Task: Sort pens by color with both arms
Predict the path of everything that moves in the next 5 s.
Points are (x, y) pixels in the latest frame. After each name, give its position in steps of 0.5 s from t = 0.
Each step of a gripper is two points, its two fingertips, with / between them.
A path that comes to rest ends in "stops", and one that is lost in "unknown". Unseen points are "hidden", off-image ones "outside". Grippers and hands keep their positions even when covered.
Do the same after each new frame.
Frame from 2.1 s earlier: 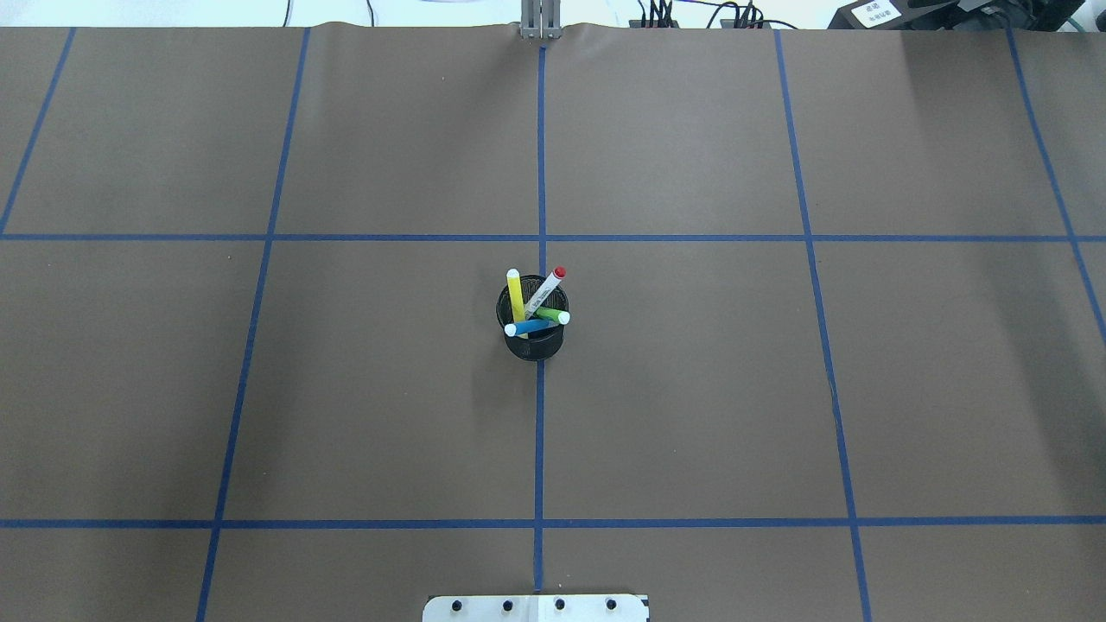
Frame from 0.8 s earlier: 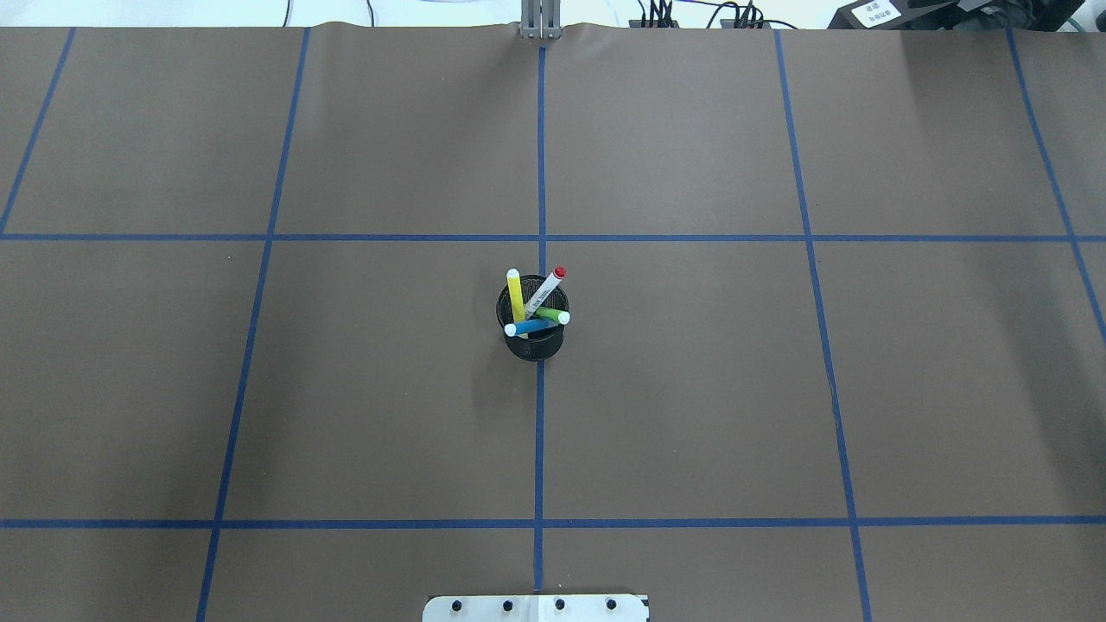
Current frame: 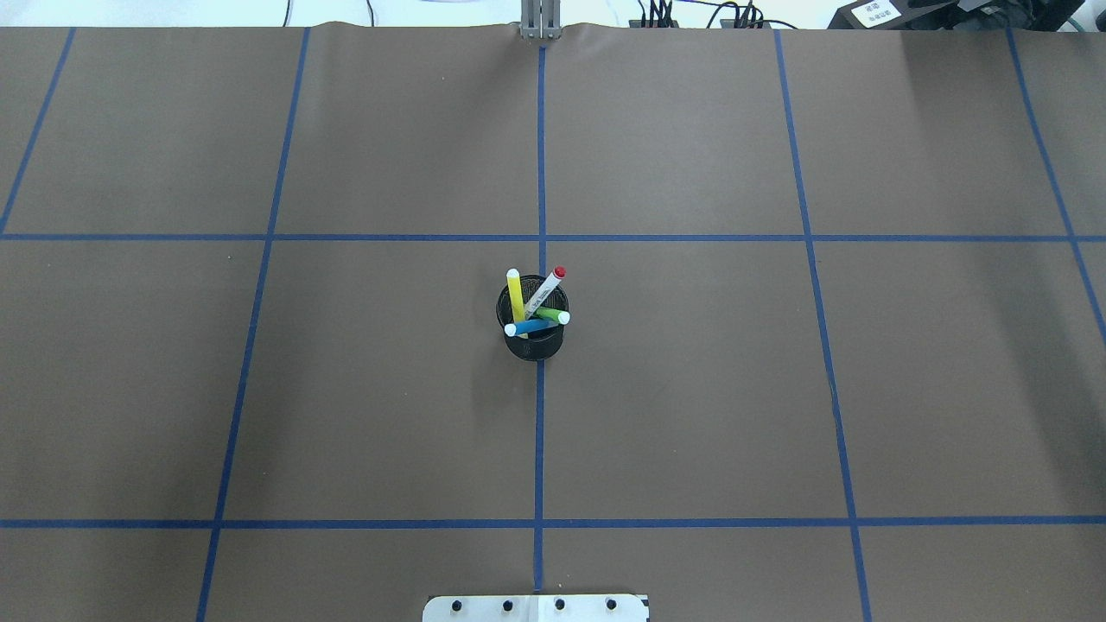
robot's left gripper: outside outside outside outside (37, 187)/(105, 199) (130, 194)/(197, 204) (188, 190)/(254, 202) (215, 183)/(281, 195) stops
robot's right gripper: outside outside outside (1096, 179)/outside (1048, 179)/outside (974, 168)/(1041, 162) (833, 181)/(900, 180) (750, 202)/(820, 210) (675, 224)/(747, 236) (589, 249)/(664, 268) (486, 256)/(558, 293)

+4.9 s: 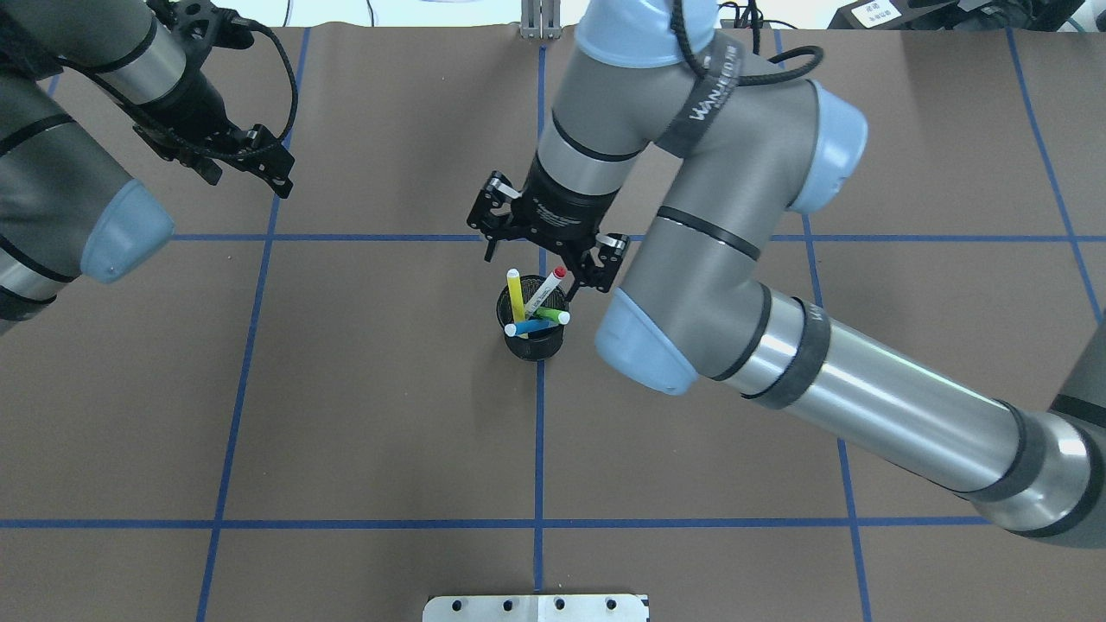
robot's right gripper: (502, 258)/(575, 292) (457, 254)/(521, 295) (480, 268)/(538, 308) (489, 286)/(546, 325) (489, 312)/(540, 346) (495, 321)/(535, 348) (495, 320)/(533, 345) (493, 318)/(529, 343) (492, 320)/(526, 343) (495, 322)/(525, 342) (499, 325)/(519, 339)

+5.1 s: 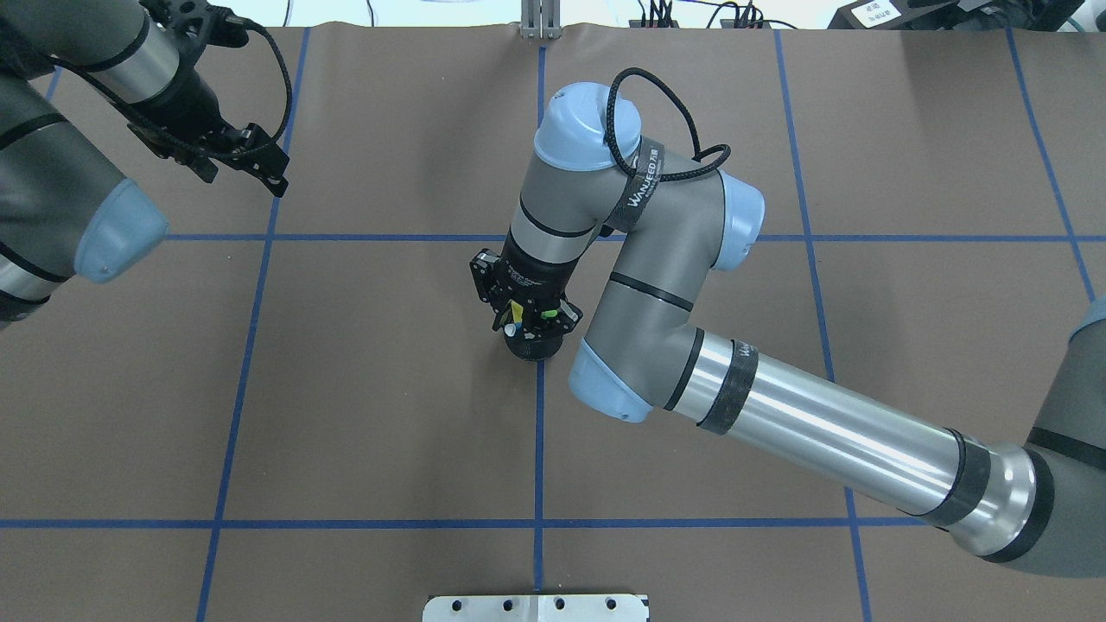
blue marker pen: (532, 327) (522, 322) (514, 312) (519, 289) (528, 217) (592, 115) (614, 58) (604, 76) (603, 115) (615, 131) (618, 135)
robot's right gripper: (500, 326)/(517, 338) (495, 324)/(506, 332) (485, 320)/(498, 330) (489, 304)/(503, 315) (511, 210)/(525, 221) (590, 111)/(605, 117) (609, 74)/(622, 75) (601, 114)/(613, 113) (603, 156)/(614, 155) (613, 162)/(625, 160) (619, 160)/(630, 159)

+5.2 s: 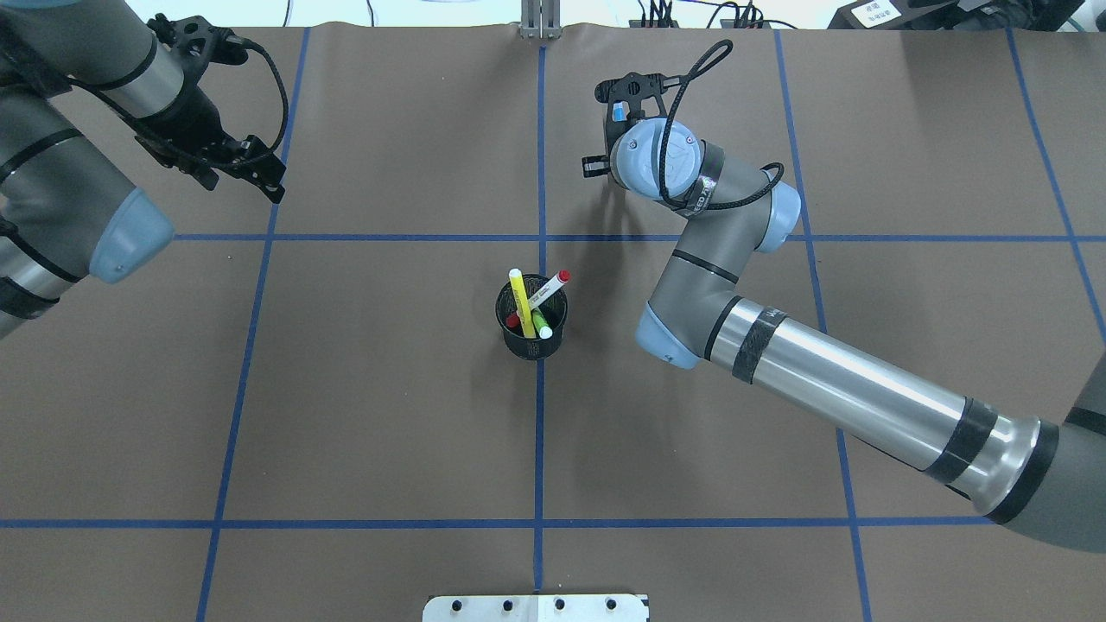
robot's left gripper: (218, 185)/(279, 198) (218, 185)/(279, 197) (219, 184)/(280, 197) (228, 177)/(289, 189) (269, 154)/(331, 167) (388, 150)/(452, 170) (472, 148)/(539, 173) (546, 186)/(611, 219) (544, 227)/(603, 268) (548, 244)/(602, 287) (551, 256)/(596, 294)
robot's right gripper: (619, 162)/(630, 160) (617, 162)/(628, 161) (600, 159)/(635, 153) (576, 133)/(635, 126) (618, 74)/(680, 74) (690, 37)/(752, 49) (724, 57)/(787, 74) (746, 79)/(812, 97) (772, 110)/(838, 124) (776, 126)/(845, 136) (778, 131)/(847, 140)

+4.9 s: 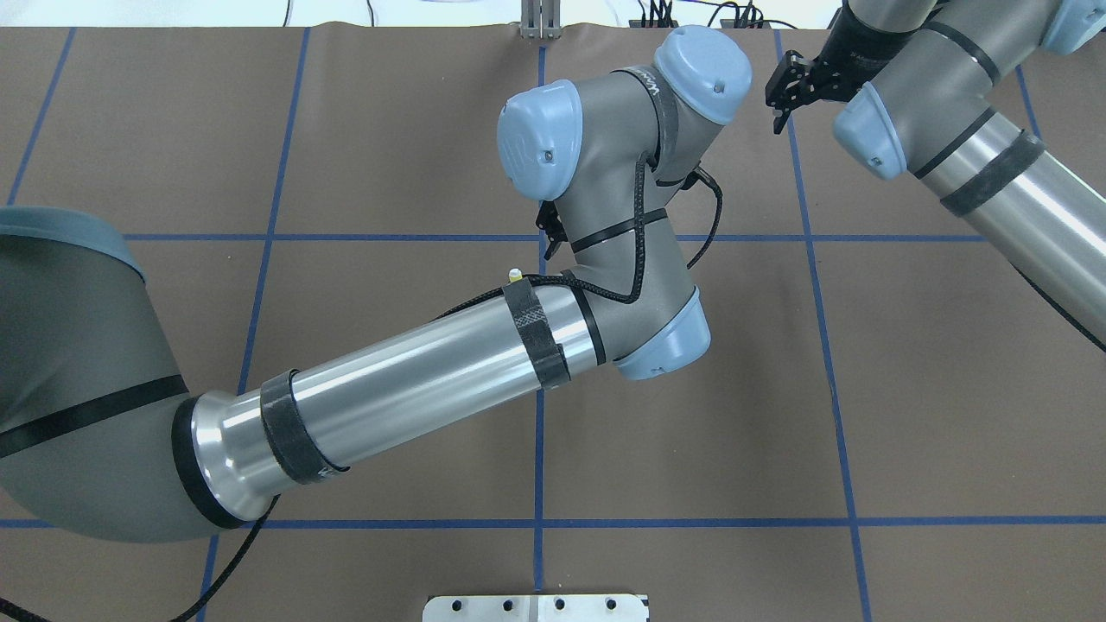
white marker with red cap: hidden (539, 299) (539, 299) (539, 299) (539, 299) (539, 299) (540, 296) (541, 291) (543, 283) (548, 264) hidden
robot's left gripper: (550, 254)/(598, 293) (551, 268)/(586, 298) (548, 276)/(577, 301) (546, 281)/(570, 302) (546, 279)/(567, 298) (544, 276)/(567, 295) (543, 273)/(565, 293) (548, 277)/(558, 285) (552, 265)/(562, 274) (554, 237)/(565, 247) (530, 170)/(543, 180)

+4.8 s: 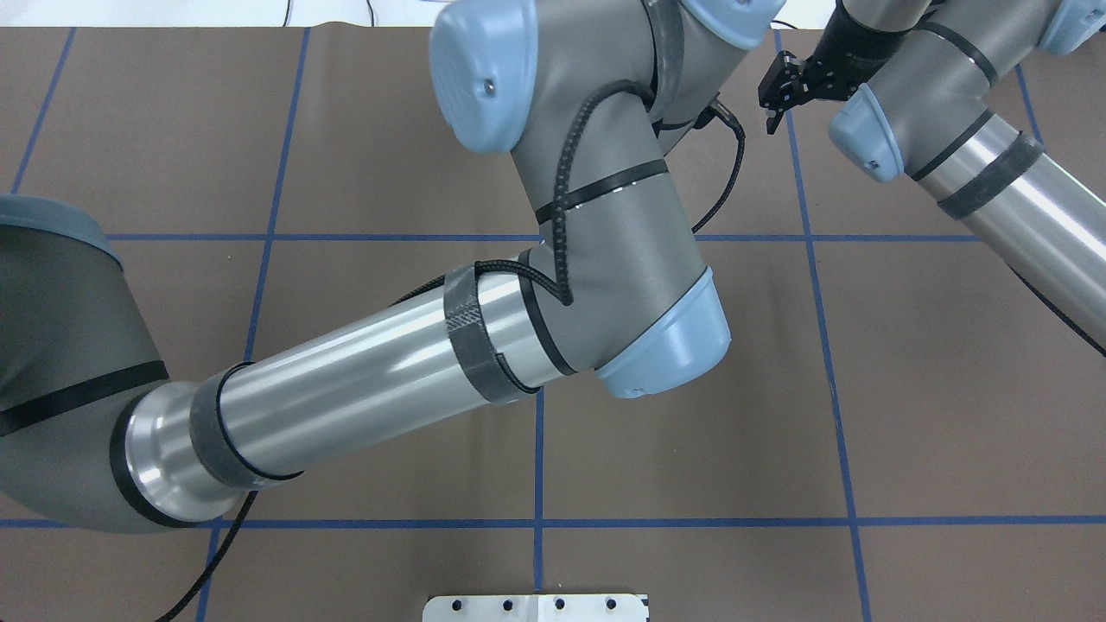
white marker with red cap: hidden (543, 155) (546, 112) (548, 86) hidden hidden (525, 116) hidden hidden hidden (565, 143)
robot's left gripper: (544, 204)/(557, 215) (537, 141)/(552, 149) (533, 97)/(548, 100) (530, 59)/(544, 60) (535, 58)/(548, 57) (523, 81)/(536, 78) (545, 100)/(556, 96) (553, 110)/(564, 106) (553, 113)/(563, 108) (552, 113)/(569, 105) (570, 98)/(634, 81)

